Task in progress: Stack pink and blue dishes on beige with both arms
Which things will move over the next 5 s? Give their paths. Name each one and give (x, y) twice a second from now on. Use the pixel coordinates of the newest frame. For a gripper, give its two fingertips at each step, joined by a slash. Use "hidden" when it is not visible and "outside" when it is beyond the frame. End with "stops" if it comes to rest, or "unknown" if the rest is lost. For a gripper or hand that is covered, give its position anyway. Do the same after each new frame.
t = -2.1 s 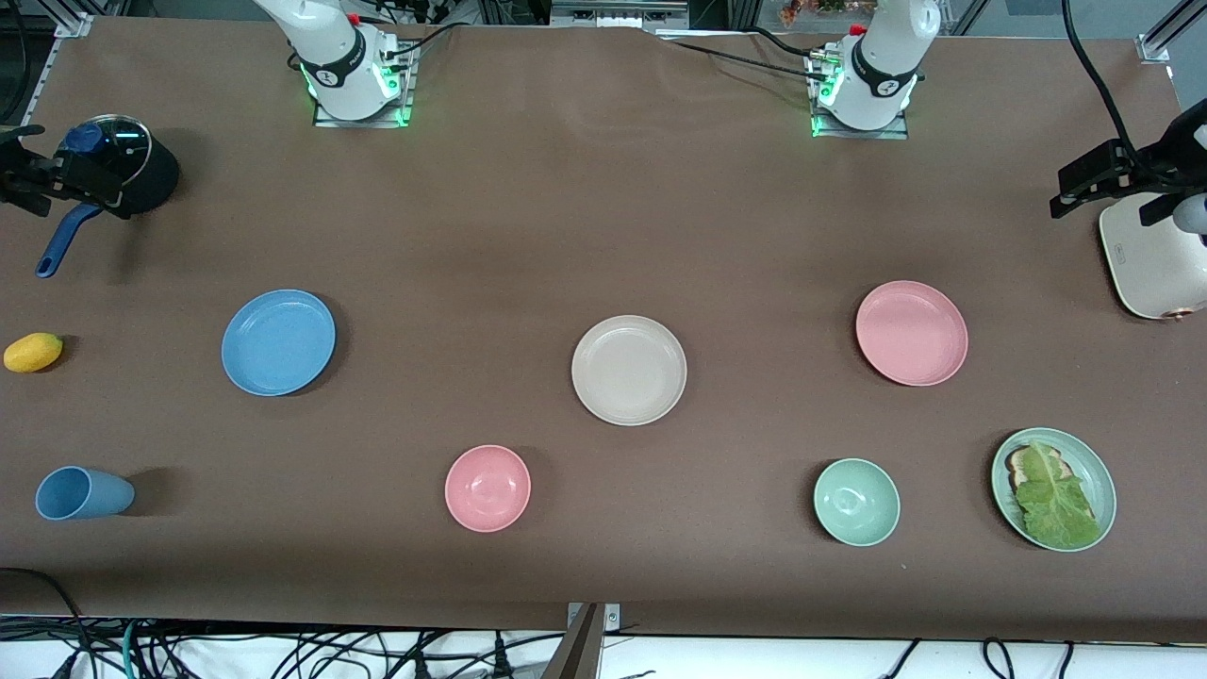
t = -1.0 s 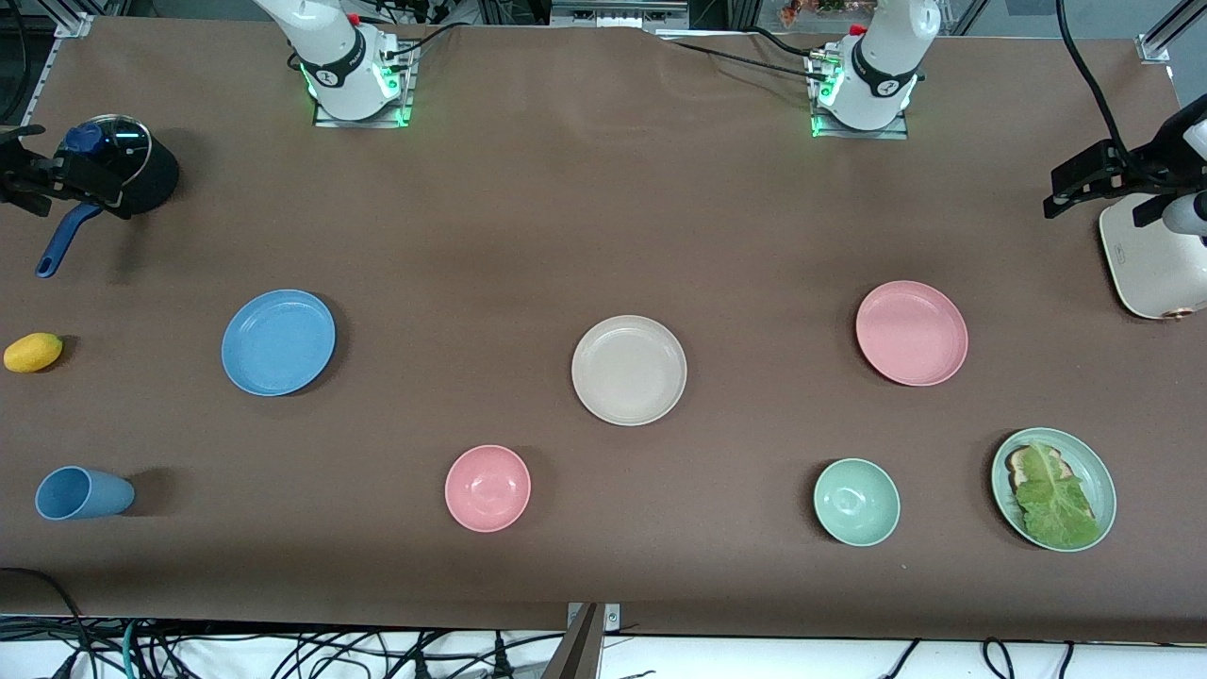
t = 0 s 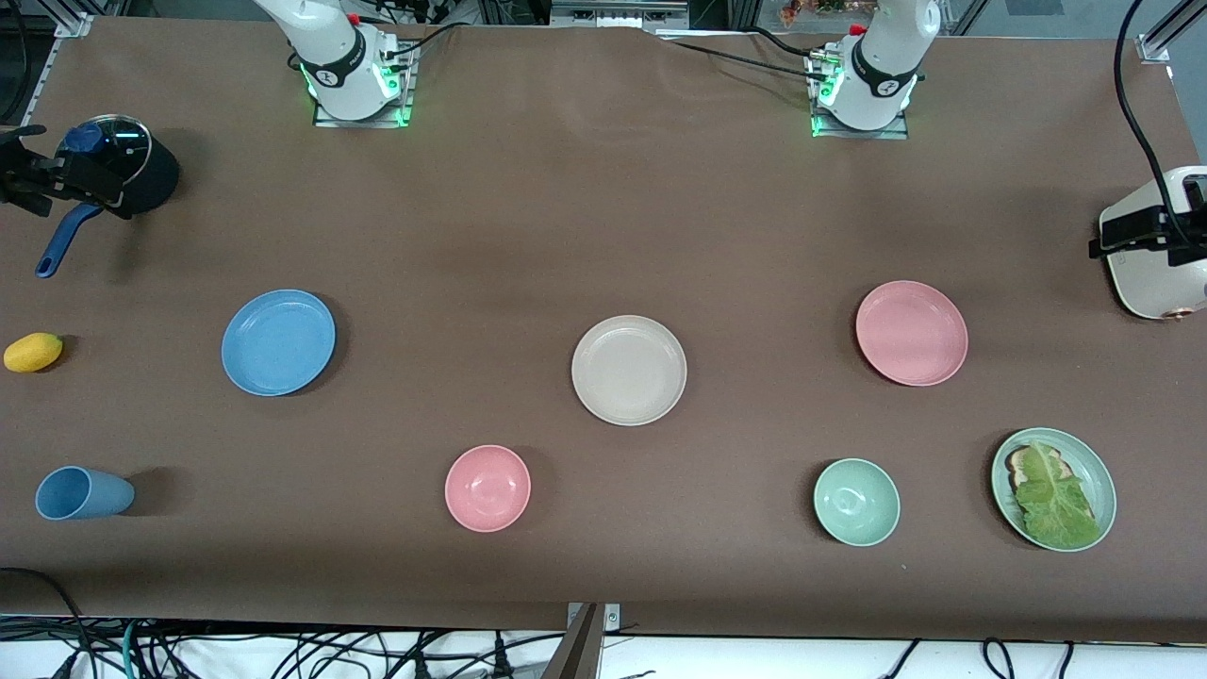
robot's left gripper: (1094, 249)/(1167, 256) (1102, 291)/(1168, 295) (1069, 329)/(1124, 332) (1028, 339)/(1073, 341) (986, 344)/(1024, 345) (972, 345)/(1008, 347) (965, 338)/(1001, 342) (954, 334)/(989, 338) (948, 334)/(983, 338) (946, 337)/(973, 340) (952, 342)/(954, 343)

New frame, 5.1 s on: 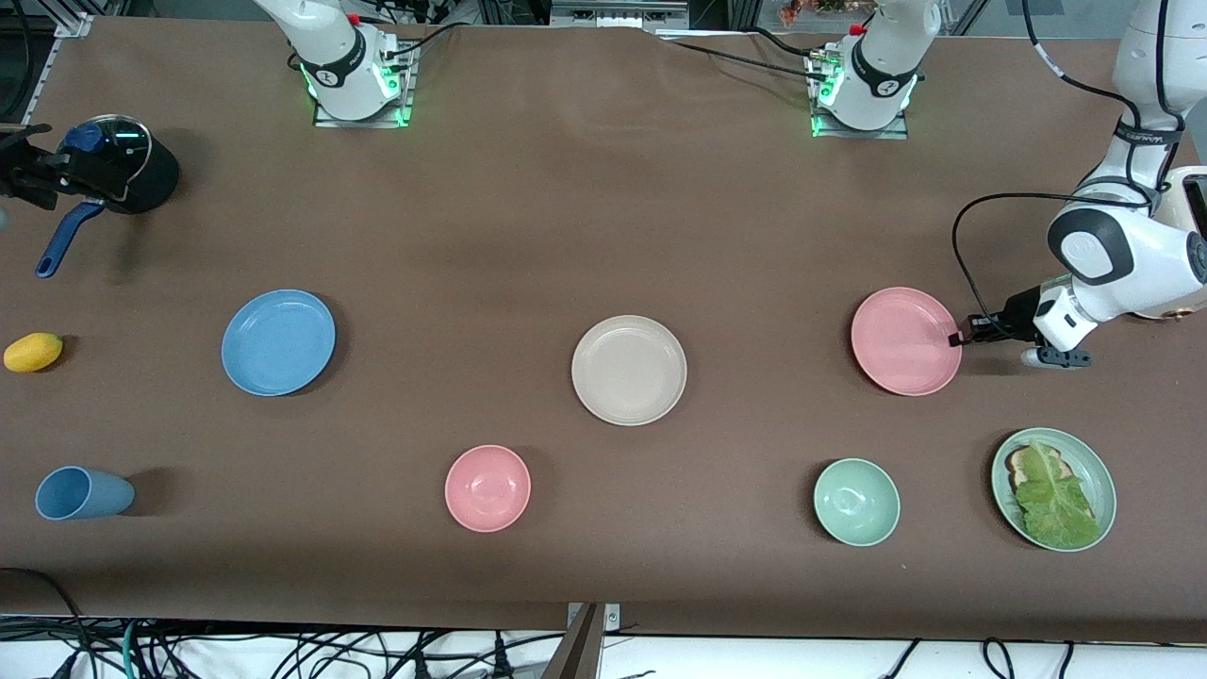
pink plate: (905, 341) (910, 341) (932, 332) (849, 334) (760, 335) (711, 338) (675, 341) (639, 344) (630, 349) (630, 353) (629, 360)
robot's left gripper: (952, 342)/(954, 342) (955, 345)/(957, 346) (989, 338)/(991, 338) (908, 340)/(910, 340) (818, 325)/(820, 325) (733, 310)/(735, 310) (687, 308)/(689, 307) (678, 316)/(680, 315) (673, 321)/(675, 320) (674, 326)/(676, 325) (671, 333)/(683, 328)

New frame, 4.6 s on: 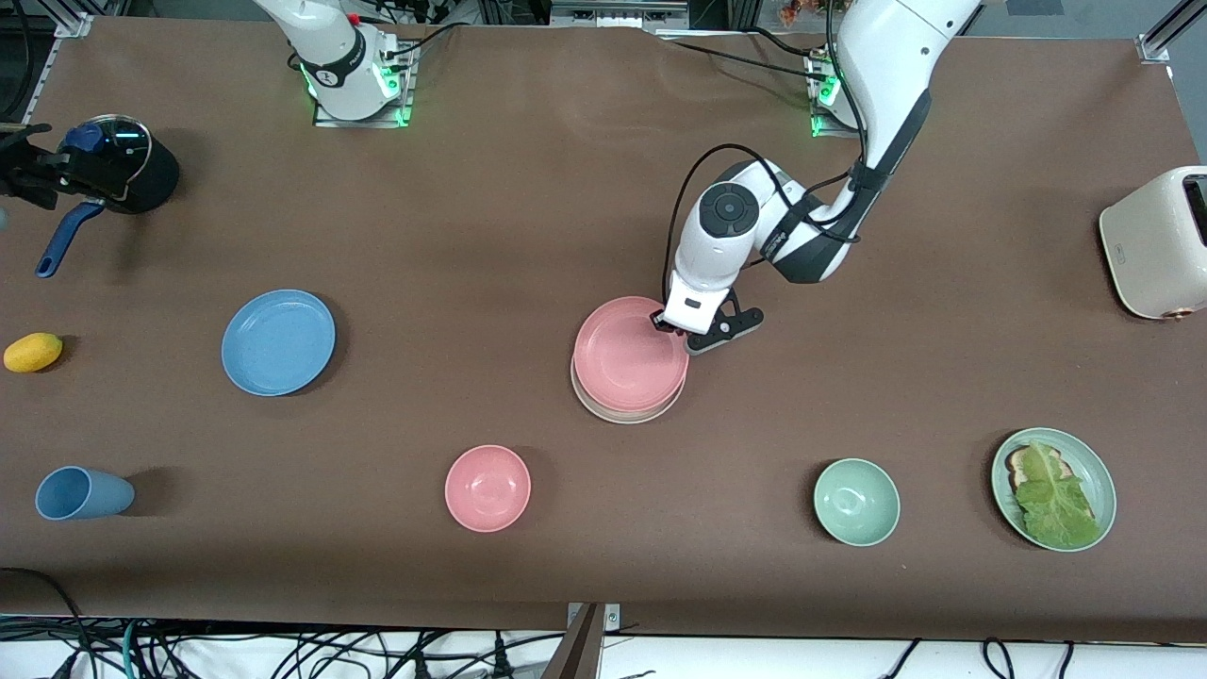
blue plate: (279, 341) (279, 341) (279, 341) (279, 341) (279, 341) (279, 341) (279, 341) (279, 341) (279, 341) (294, 337) (316, 330)
robot's left gripper: (677, 328)/(679, 327) (670, 336)/(686, 329) (675, 355)/(709, 342) (715, 369)/(769, 357) (787, 372)/(845, 371) (885, 377)/(945, 386) (973, 355)/(1041, 368) (1006, 316)/(1078, 327) (1030, 291)/(1107, 293) (1029, 263)/(1107, 265) (1019, 232)/(1095, 234)
robot's right gripper: (57, 203)/(132, 205) (56, 202)/(131, 205) (55, 202)/(130, 205) (59, 197)/(132, 201) (77, 228)/(141, 236) (138, 287)/(192, 297) (170, 308)/(213, 318) (203, 322)/(233, 332) (227, 326)/(240, 332) (231, 331)/(233, 331) (226, 315)/(227, 315)

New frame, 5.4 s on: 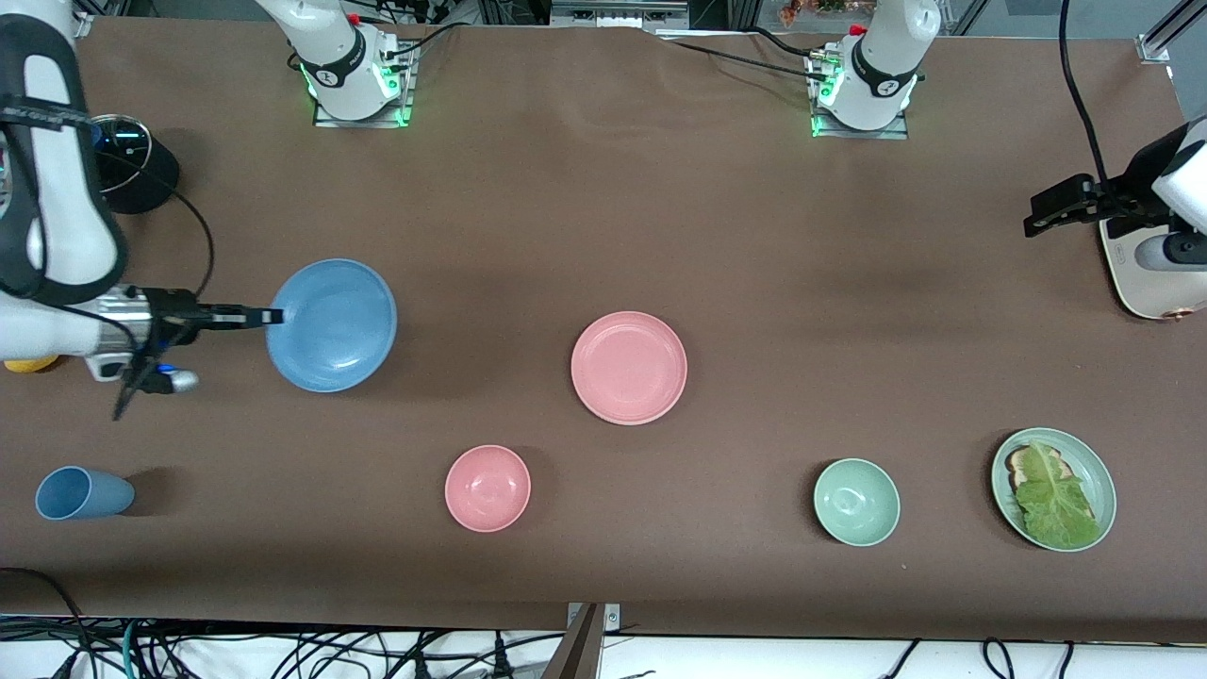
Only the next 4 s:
blue plate: (332, 324) (481, 347) (602, 364) (632, 366) stops
robot's right gripper: (277, 315)/(279, 316) (434, 341)/(436, 342) (556, 350)/(558, 351) (580, 344)/(582, 345) (569, 346)/(583, 349) (455, 354)/(506, 365) (268, 309)/(334, 321) (68, 226)/(135, 242) (90, 198)/(161, 209)

